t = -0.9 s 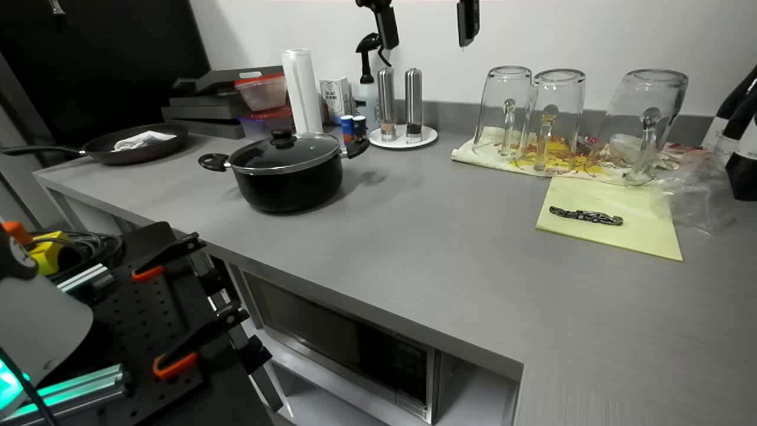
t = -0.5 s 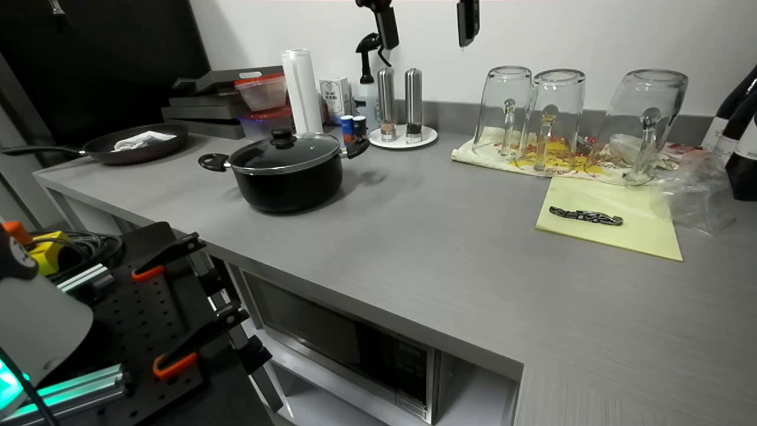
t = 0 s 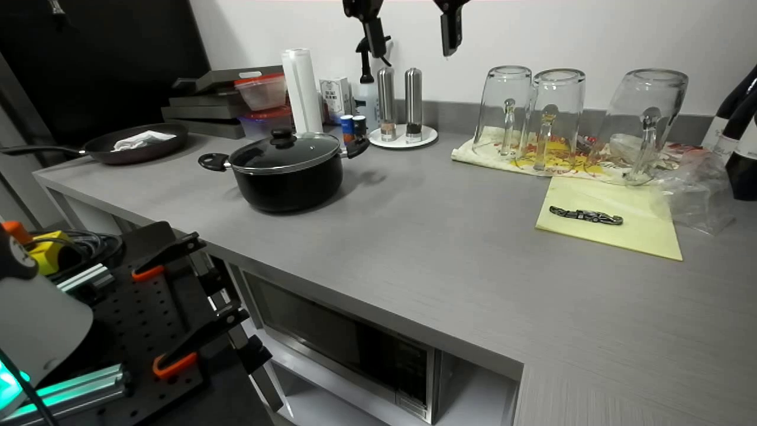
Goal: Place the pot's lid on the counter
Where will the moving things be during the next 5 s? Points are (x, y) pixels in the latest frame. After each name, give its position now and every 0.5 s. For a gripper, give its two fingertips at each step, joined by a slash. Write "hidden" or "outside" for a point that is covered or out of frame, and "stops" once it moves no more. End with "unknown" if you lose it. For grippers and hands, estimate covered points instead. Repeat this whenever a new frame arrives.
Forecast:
glass pot lid with black knob: (285, 151) (285, 151) (285, 151) (285, 151) (285, 151) (285, 151) (285, 151) (286, 141) (294, 117) (356, 121) (393, 177)
gripper: (450, 56)/(384, 60) (379, 89)/(326, 90) (322, 95)/(276, 99) (292, 111)/(249, 115) (292, 124)/(251, 127) (298, 132)/(259, 134) (296, 136)/(274, 137) (296, 133)/(276, 135) (302, 97)/(281, 102) (365, 97)/(341, 100) (412, 155)/(387, 152)

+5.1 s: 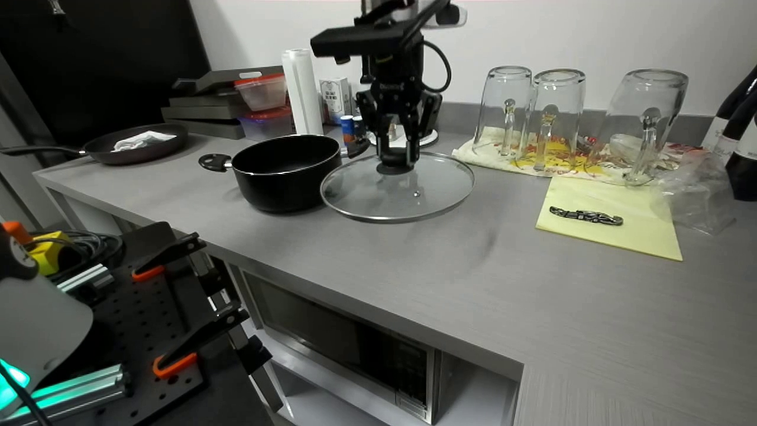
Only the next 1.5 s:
glass pot lid with black knob: (397, 185) (393, 227) (395, 237) (395, 237)
gripper: (411, 165)/(387, 161) (402, 215)/(382, 208) (406, 221)/(386, 214) (413, 200)/(375, 189)

